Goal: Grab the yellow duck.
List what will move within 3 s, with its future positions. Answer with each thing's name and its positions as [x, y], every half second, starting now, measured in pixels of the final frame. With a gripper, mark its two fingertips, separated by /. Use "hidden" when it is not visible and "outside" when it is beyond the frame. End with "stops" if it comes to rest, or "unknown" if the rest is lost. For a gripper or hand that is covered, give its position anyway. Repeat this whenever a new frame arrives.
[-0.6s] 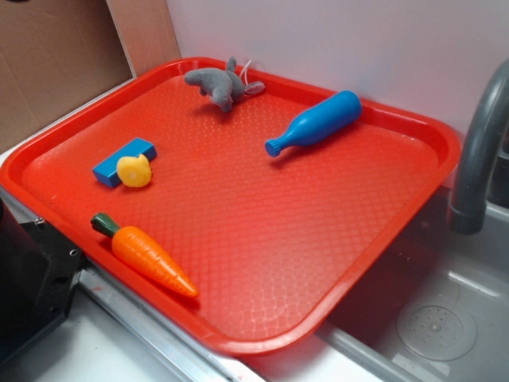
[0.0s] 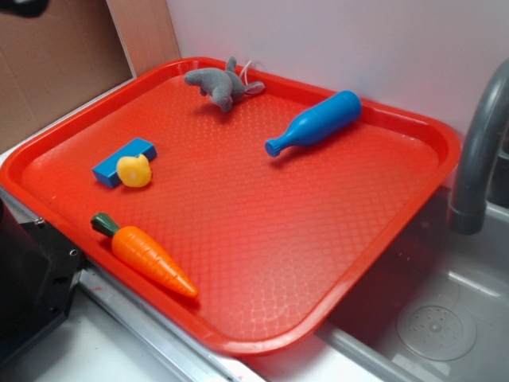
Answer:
yellow rubber duck: [134, 171] [134, 171] [137, 169] [139, 167] [142, 165] [132, 140] [120, 117]
robot's right gripper: outside/[35, 9] [11, 51]/[84, 33] [67, 106]/[129, 71] [106, 158]/[157, 124] [130, 185]/[173, 157] [129, 180]/[165, 159] [106, 106]/[151, 97]

